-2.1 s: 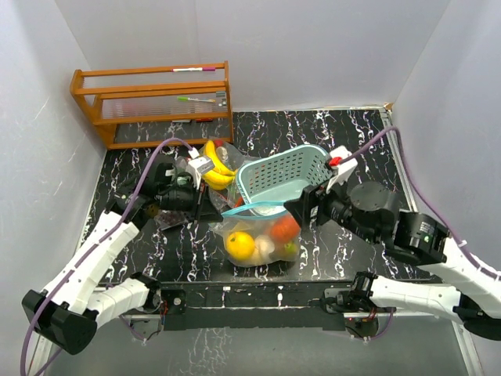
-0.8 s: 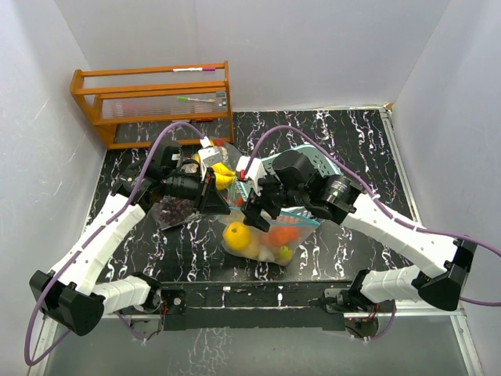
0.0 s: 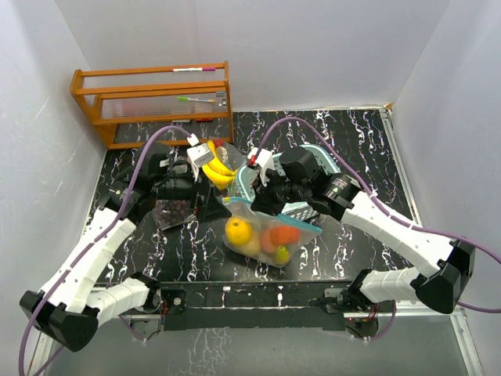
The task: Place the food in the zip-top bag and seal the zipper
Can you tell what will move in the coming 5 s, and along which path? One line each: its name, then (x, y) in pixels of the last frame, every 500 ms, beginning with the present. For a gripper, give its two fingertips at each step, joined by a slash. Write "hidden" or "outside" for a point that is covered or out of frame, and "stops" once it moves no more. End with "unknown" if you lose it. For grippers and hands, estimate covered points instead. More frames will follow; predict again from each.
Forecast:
robot's left gripper: (221, 194)/(231, 214) (215, 199)/(228, 220) (221, 190)/(231, 205) (228, 196)/(232, 204) (233, 201)/(233, 202) (236, 211)/(236, 212) stops
robot's right gripper: (250, 207)/(251, 206) (252, 207)/(253, 205) (251, 210)/(252, 209) (251, 210)/(252, 209) (251, 210)/(252, 209) (250, 214)/(258, 198) (237, 212)/(240, 197) (232, 212)/(234, 197) (230, 209)/(231, 200) (228, 206)/(229, 203) (231, 205)/(231, 203)

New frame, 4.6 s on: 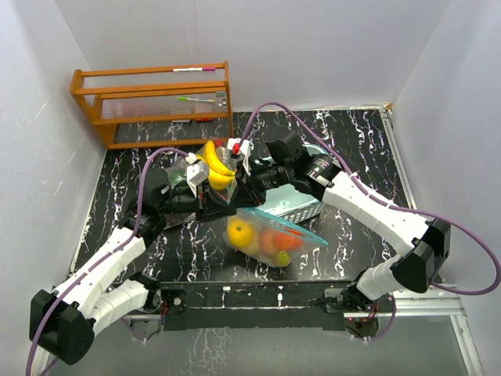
clear zip-top bag of fruit with blue zipper: (271, 237) (266, 241) (261, 245) (259, 242) (255, 239) (254, 240) (253, 240) (250, 231) stops
robot's left gripper: (236, 211)/(236, 212) (236, 210)/(236, 211) (237, 207)/(237, 207) (239, 203)/(239, 204) (240, 209)/(240, 211) (240, 207)/(240, 208) (241, 203)/(241, 204) stops
robot's right gripper: (228, 205)/(229, 203) (232, 205)/(232, 203) (239, 205)/(240, 202) (238, 201)/(239, 199) (232, 200)/(232, 198) (234, 199)/(235, 197) (239, 203)/(244, 194) (238, 199)/(245, 184) (230, 194)/(234, 182) stops

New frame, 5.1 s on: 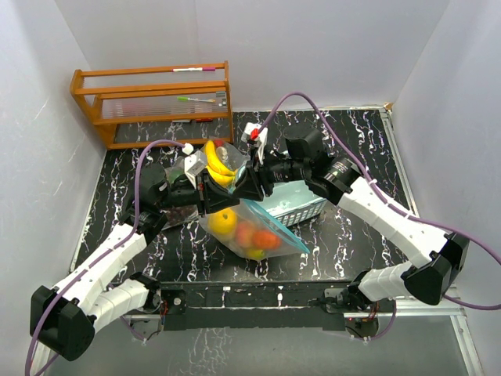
clear zip-top bag of fruit with blue zipper: (250, 230) (250, 233) (250, 235) (247, 229) (244, 222) (242, 220) (238, 216) stops
robot's left gripper: (239, 200)/(239, 201) (239, 199)/(239, 199) (240, 199)/(240, 200) (240, 198)/(240, 198) (238, 188)/(238, 188) (239, 187)/(239, 188) (236, 185)/(236, 185) (232, 179)/(232, 180) stops
robot's right gripper: (232, 193)/(235, 185) (234, 192)/(235, 189) (241, 196)/(242, 194) (241, 196)/(242, 193) (238, 188)/(239, 186) (241, 183)/(243, 182) (249, 191)/(251, 189) (259, 207)/(266, 200) (241, 194)/(248, 183) (235, 187)/(241, 175) (234, 184)/(239, 173)

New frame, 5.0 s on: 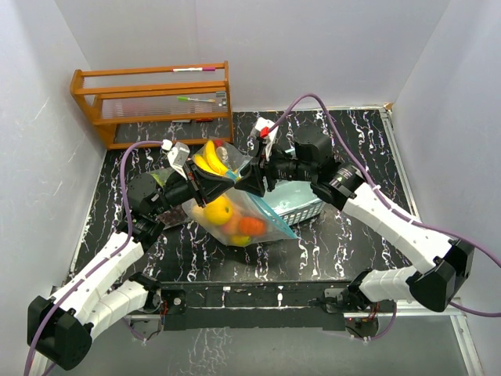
clear zip-top bag of fruit with blue zipper: (236, 213) (236, 213) (238, 213) (238, 214) (235, 211) (232, 209) (228, 205) (222, 193) (228, 167) (245, 142) (276, 142)
robot's left gripper: (233, 180)/(233, 181) (233, 180)/(233, 180) (232, 180)/(233, 180) (233, 180)/(233, 180) (228, 174)/(228, 175) (219, 168)/(219, 168) (215, 164)/(215, 165) (211, 160)/(211, 160) (208, 127)/(208, 128) (237, 101)/(238, 101) (272, 101)/(272, 101)
robot's right gripper: (234, 184)/(240, 172) (235, 181)/(236, 178) (236, 181)/(237, 179) (245, 189)/(247, 186) (257, 198)/(258, 196) (270, 207)/(271, 205) (282, 218)/(283, 216) (283, 225)/(290, 217) (295, 197)/(315, 184) (313, 183)/(338, 174) (322, 183)/(349, 175)

